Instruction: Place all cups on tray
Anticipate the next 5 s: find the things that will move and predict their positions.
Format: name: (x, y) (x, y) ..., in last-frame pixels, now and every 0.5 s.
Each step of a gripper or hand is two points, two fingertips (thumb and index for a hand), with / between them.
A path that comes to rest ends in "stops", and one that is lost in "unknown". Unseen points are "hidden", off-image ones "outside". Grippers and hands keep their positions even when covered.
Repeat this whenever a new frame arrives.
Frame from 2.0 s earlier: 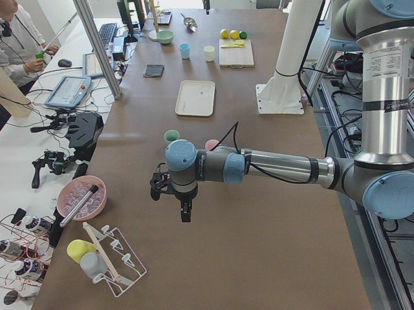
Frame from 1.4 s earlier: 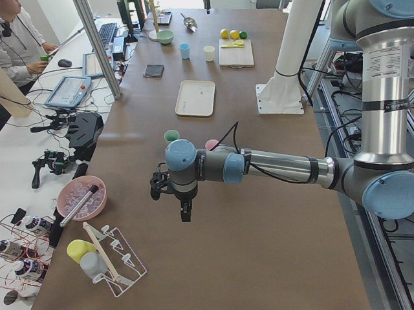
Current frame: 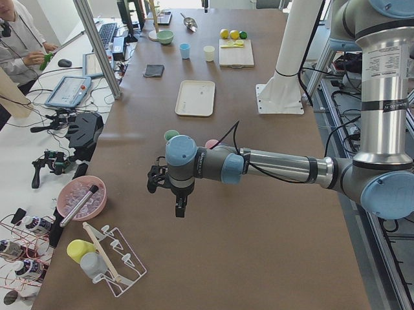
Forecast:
pink cup: (213, 149) (213, 149) (213, 149) (213, 149) (213, 149) (213, 149) (213, 149) (209, 136) (205, 124) (204, 115) (204, 108)
left gripper: (180, 217)/(180, 213) (183, 187)/(184, 183) (190, 171)/(191, 167) (200, 165)/(200, 160) (207, 160)/(207, 155) (208, 159)/(209, 154) (208, 158)/(209, 154) (206, 144)/(206, 140) (204, 130)/(204, 126) (203, 119)/(203, 116) (204, 112)/(204, 108)
right gripper: (206, 13)/(206, 11) (206, 13)/(206, 11) (206, 18)/(205, 16) (205, 27)/(205, 24) (205, 34)/(205, 31) (206, 40)/(206, 37) (208, 46)/(207, 43) (206, 47)/(205, 45) (205, 48)/(204, 46) (203, 53)/(203, 51) (203, 62)/(203, 60)
human hand on the left: (41, 52)/(45, 56) (18, 24)/(16, 24) outside outside outside outside (5, 7)/(1, 2) (4, 7)/(1, 2) (4, 8)/(1, 3) outside outside

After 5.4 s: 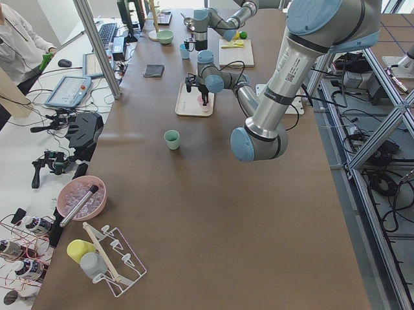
green cup: (172, 139) (172, 139) (172, 139) (172, 139) (172, 135) (173, 131) (173, 127) (179, 117) (185, 107) (189, 100) (190, 99)
left gripper: (205, 106)/(205, 103) (197, 113)/(196, 109) (188, 120)/(188, 116) (180, 126)/(180, 122) (177, 127)/(175, 124) (173, 129)/(170, 126) (170, 130)/(166, 127) (177, 119)/(174, 117) (185, 109)/(183, 106) (184, 105)/(183, 102) (178, 108)/(177, 105)
right gripper: (202, 69)/(202, 67) (198, 61)/(198, 59) (194, 53)/(194, 51) (190, 46)/(190, 44) (189, 45)/(188, 42) (187, 43)/(187, 40) (185, 42)/(185, 39) (184, 45)/(183, 43) (182, 49)/(182, 47) (186, 59)/(185, 56) (192, 70)/(190, 67)
human hand on the left: outside outside outside (10, 18)/(13, 13) (9, 17)/(11, 11) (7, 15)/(9, 9) (6, 13)/(8, 7) (4, 9)/(6, 4) (3, 5)/(4, 1) stops

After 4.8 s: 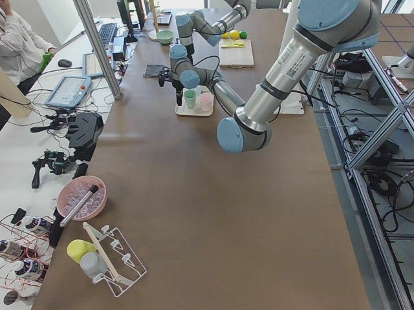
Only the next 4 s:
left gripper: (180, 106)/(179, 103) (175, 112)/(173, 109) (170, 123)/(167, 121) (163, 148)/(158, 145) (157, 173)/(150, 170) (163, 188)/(156, 185) (167, 200)/(160, 197) stops
right gripper: (191, 68)/(190, 65) (192, 72)/(191, 70) (192, 69)/(191, 66) (192, 46)/(190, 44) (191, 24)/(189, 22) (196, 17)/(194, 15) (200, 12)/(198, 11) stops
human hand on the left: (2, 3)/(3, 0) (3, 4)/(5, 0) (6, 6)/(7, 2) (11, 13)/(12, 9) (16, 20)/(17, 15) (23, 24)/(26, 26) (25, 24)/(29, 25) (20, 16)/(23, 9) (14, 17)/(18, 12)
human hand on the right: (50, 51)/(55, 53) (50, 51)/(55, 53) (50, 51)/(55, 53) (50, 51)/(55, 53) (50, 51)/(55, 53) (48, 50)/(53, 52) (40, 40)/(44, 39) (24, 18)/(25, 11) (18, 20)/(16, 14)

